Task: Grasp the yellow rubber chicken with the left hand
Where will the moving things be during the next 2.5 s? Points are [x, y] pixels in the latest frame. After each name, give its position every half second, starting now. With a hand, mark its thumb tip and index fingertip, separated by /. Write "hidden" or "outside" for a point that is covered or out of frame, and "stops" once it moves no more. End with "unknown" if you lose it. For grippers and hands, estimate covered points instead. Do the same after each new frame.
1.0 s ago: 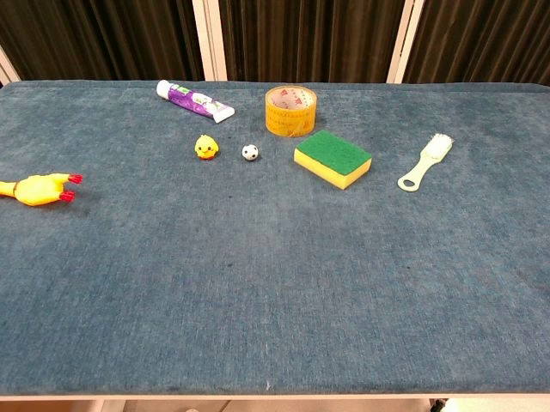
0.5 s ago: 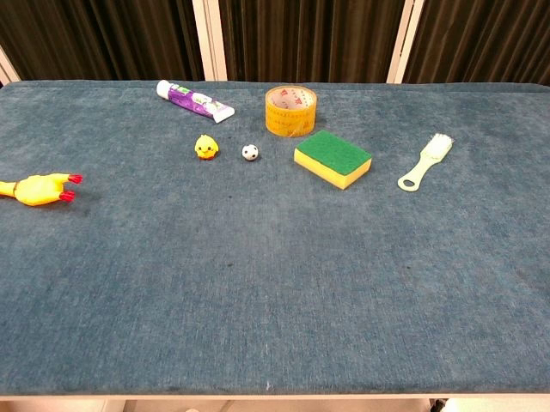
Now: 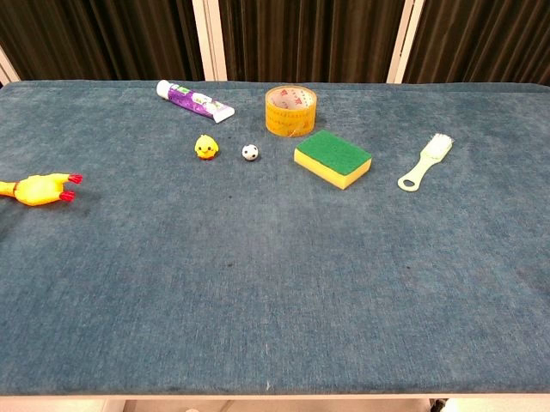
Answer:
yellow rubber chicken: [37, 189] [37, 189] [37, 189] [37, 189] [30, 187] [14, 171]
left robot hand: outside [36, 219]/[70, 154] [51, 214]/[77, 170] [58, 209]/[80, 175] [49, 202]/[64, 176] [37, 187]/[36, 177]

